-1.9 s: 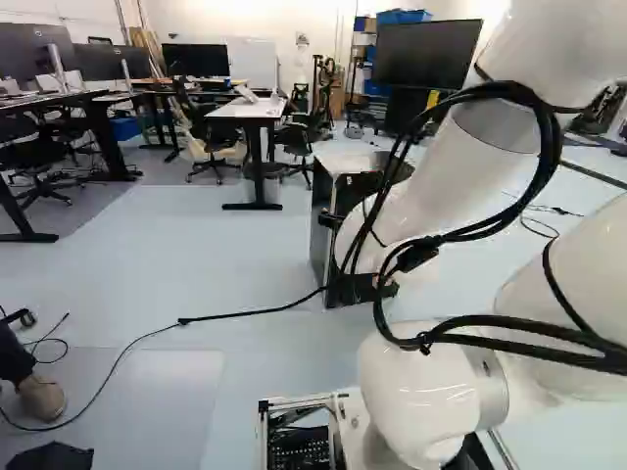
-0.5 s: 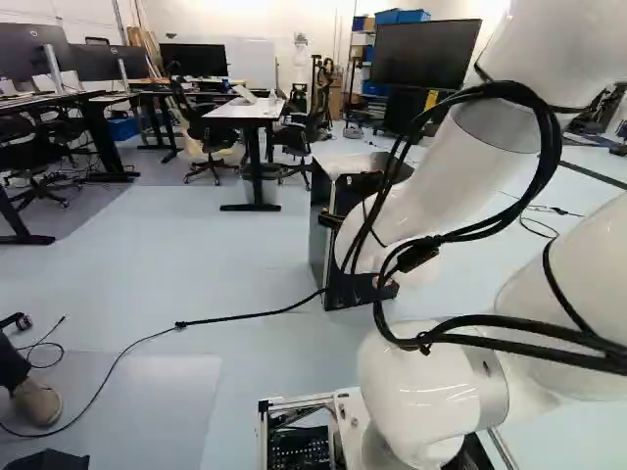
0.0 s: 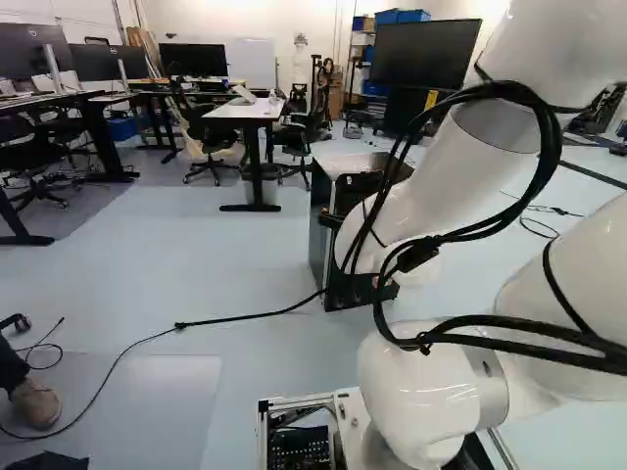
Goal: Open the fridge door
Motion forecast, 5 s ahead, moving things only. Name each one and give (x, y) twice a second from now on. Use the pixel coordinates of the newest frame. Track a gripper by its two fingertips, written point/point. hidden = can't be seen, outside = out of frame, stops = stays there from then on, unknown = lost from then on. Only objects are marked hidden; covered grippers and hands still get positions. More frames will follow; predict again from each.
robot gripper: (377, 204)/(409, 200) (377, 204)/(409, 200) (377, 204)/(409, 200) (375, 202)/(406, 198) (366, 197)/(396, 193) (356, 192)/(384, 190) (346, 190)/(373, 189) (341, 191)/(361, 195) (338, 191)/(355, 199) (343, 193)/(359, 200) (349, 195)/(364, 202)

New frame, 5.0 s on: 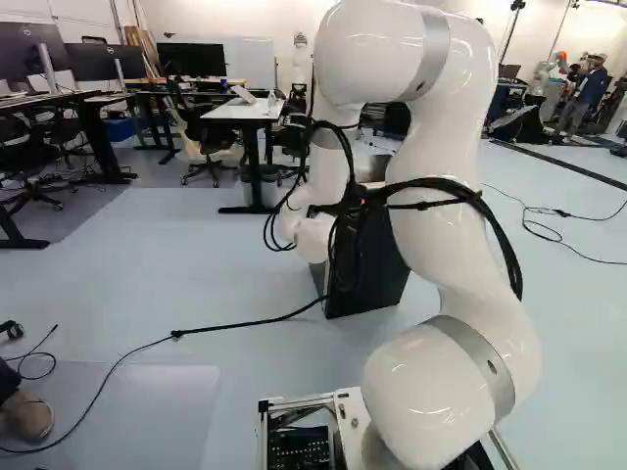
black mini fridge door: (375, 253) (375, 253) (375, 253) (377, 255) (379, 258) (381, 261) (396, 271) (410, 279) (419, 282) (423, 284) (430, 284)
long black cable: (162, 341) (162, 341) (162, 341) (162, 341) (162, 341) (163, 341) (168, 339) (175, 341) (180, 345) (181, 346) (184, 349)
robot gripper: (349, 195)/(364, 202) (351, 196)/(364, 203) (352, 197)/(364, 204) (357, 200)/(367, 207) (362, 203)/(370, 209) (366, 207)/(372, 211) (382, 219)/(388, 225) (398, 230)/(404, 235) (411, 233)/(417, 239) (420, 233)/(426, 239) (439, 237)/(446, 243)

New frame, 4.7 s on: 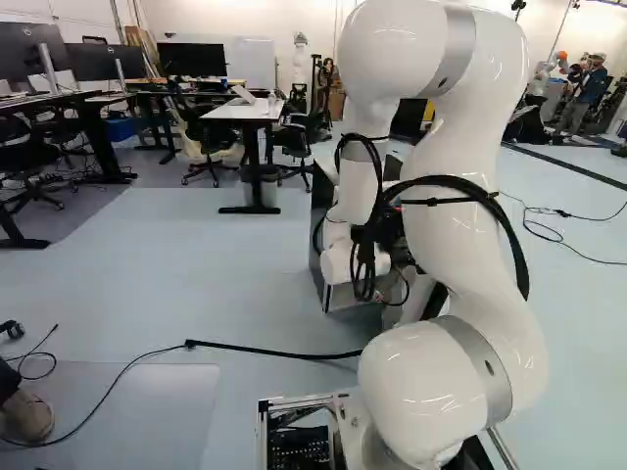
black mini fridge door: (425, 284) (434, 284) (443, 285) (452, 285) (459, 284) stops
long black cable: (181, 347) (186, 351) (190, 356) (194, 360) (199, 363) stops
robot gripper: (423, 233)/(429, 239) (450, 240)/(457, 245) (477, 246)/(484, 252) (504, 253)/(511, 258) (519, 257)/(525, 264) (524, 256)/(532, 264) (520, 249)/(531, 257) (516, 243)/(530, 251) (505, 234)/(522, 242) (484, 223)/(503, 230) (463, 214)/(484, 220)

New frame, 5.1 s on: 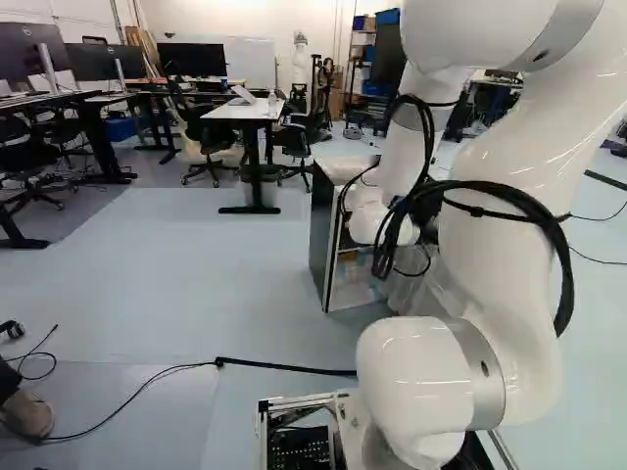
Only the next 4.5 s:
robot gripper: (458, 212)/(480, 218) (449, 210)/(472, 215) (440, 207)/(463, 212) (431, 205)/(455, 209) (419, 203)/(445, 205) (408, 202)/(435, 202) (397, 202)/(426, 200) (387, 202)/(417, 199) (380, 203)/(411, 199) (377, 204)/(409, 200)

